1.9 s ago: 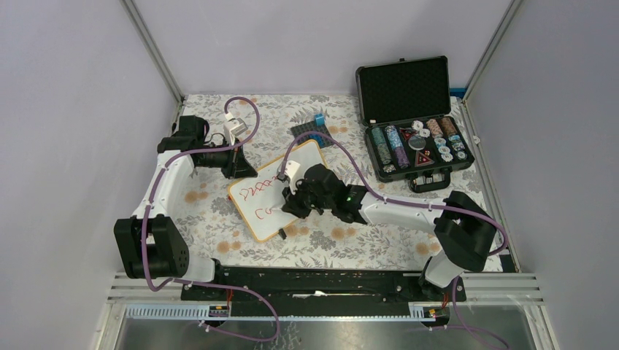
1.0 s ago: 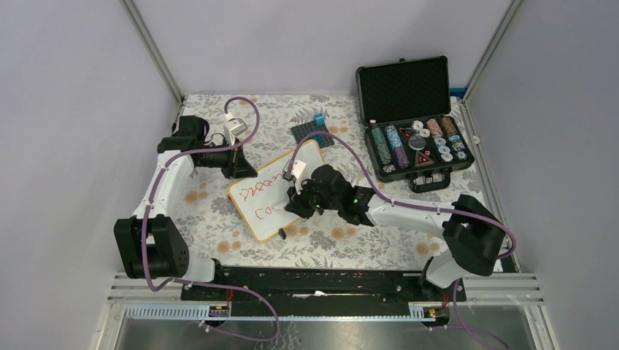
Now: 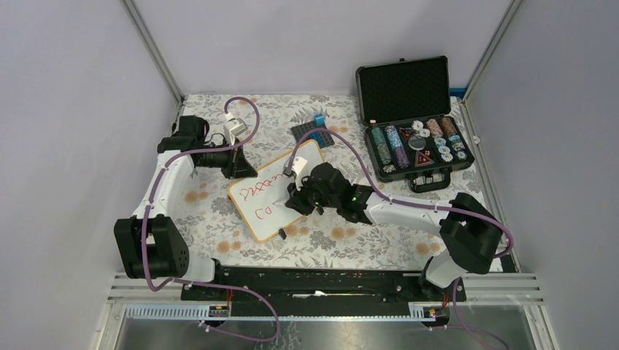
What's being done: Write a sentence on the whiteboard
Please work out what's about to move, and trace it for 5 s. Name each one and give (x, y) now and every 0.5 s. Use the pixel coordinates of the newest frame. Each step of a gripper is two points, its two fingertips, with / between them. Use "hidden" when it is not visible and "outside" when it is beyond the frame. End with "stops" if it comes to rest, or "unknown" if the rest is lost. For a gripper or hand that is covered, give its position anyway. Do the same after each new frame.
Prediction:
robot's right gripper: (287, 203)/(288, 201) (289, 206)/(290, 204) (289, 205)/(290, 204) (291, 200)/(293, 198) (293, 203)/(294, 201) (293, 203)/(294, 202) (291, 199)/(293, 197) (293, 199)/(295, 198) (296, 203)/(297, 202) stops

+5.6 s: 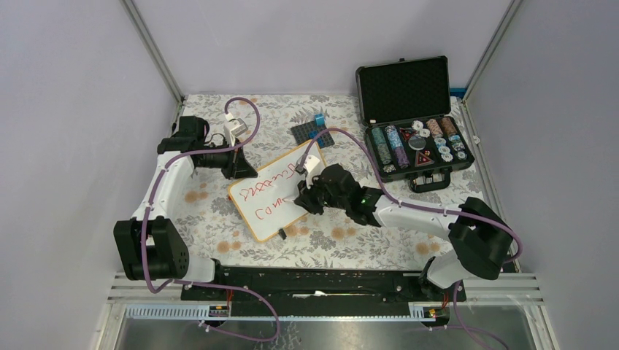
white marker with red ink: (294, 201) (297, 199) (297, 198) (295, 198) (294, 200) (295, 201) (298, 201) (302, 199) (300, 206) (295, 215) (298, 213)
robot's right gripper: (295, 200)/(297, 199) (297, 199)/(299, 198) (299, 197)/(300, 195) (297, 197)/(298, 196) (296, 199)/(297, 197) (296, 200)/(298, 198) (299, 202)/(300, 200) (304, 197)/(305, 196) (300, 206)/(301, 205) (295, 216)/(297, 214) (294, 218)/(295, 217)

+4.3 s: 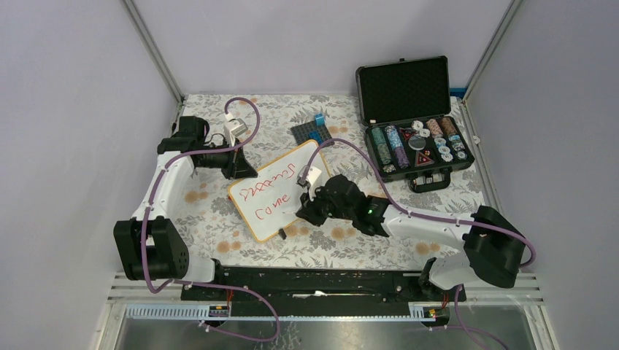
white marker with red ink: (296, 213) (293, 218) (307, 201) (308, 196) (307, 196) (307, 194) (307, 192) (307, 191) (306, 191) (305, 193) (310, 198)
robot's right gripper: (297, 213)/(298, 212) (294, 219)/(295, 217) (308, 202)/(309, 201) (310, 195)/(312, 194) (307, 196)/(309, 194) (306, 196)/(307, 195) (310, 191)/(312, 189) (307, 190)/(309, 189) (306, 191)/(307, 189) (307, 192)/(308, 191) (312, 199)/(313, 198)

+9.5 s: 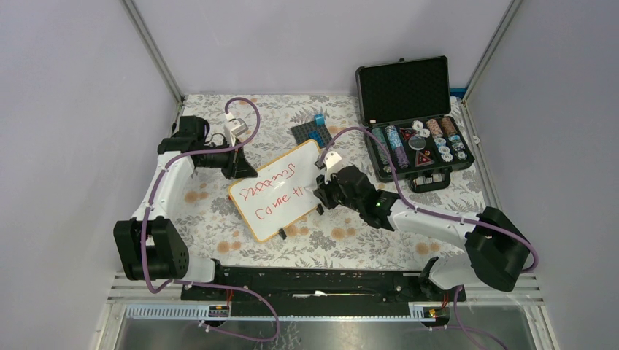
white marker with red ink: (313, 192) (314, 193) (314, 194) (314, 195) (319, 192) (319, 189) (319, 189) (321, 190) (323, 189) stops
robot's right gripper: (315, 191)/(317, 190) (315, 191)/(317, 190) (315, 191)/(317, 190) (317, 194)/(318, 193) (321, 192)/(323, 191) (320, 187)/(322, 186) (320, 187)/(322, 185) (322, 192)/(324, 191) (325, 188)/(327, 187) stops

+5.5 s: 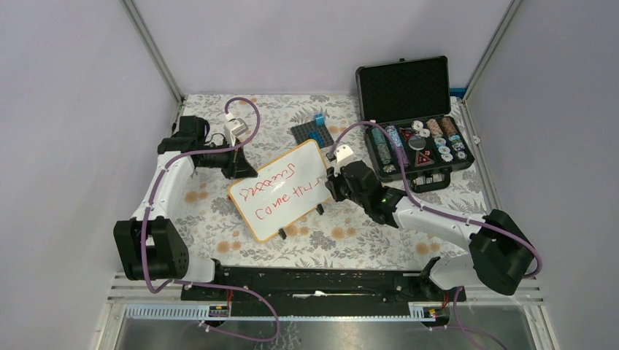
robot's left gripper: (257, 173)/(258, 174) (257, 173)/(258, 174) (257, 173)/(258, 174) (257, 173)/(258, 174) (257, 173)/(258, 174) (257, 173)/(258, 174) (257, 173)/(258, 174) (253, 171)/(258, 176) (209, 147)/(218, 151) (211, 185)/(221, 188) (224, 187)/(233, 191)

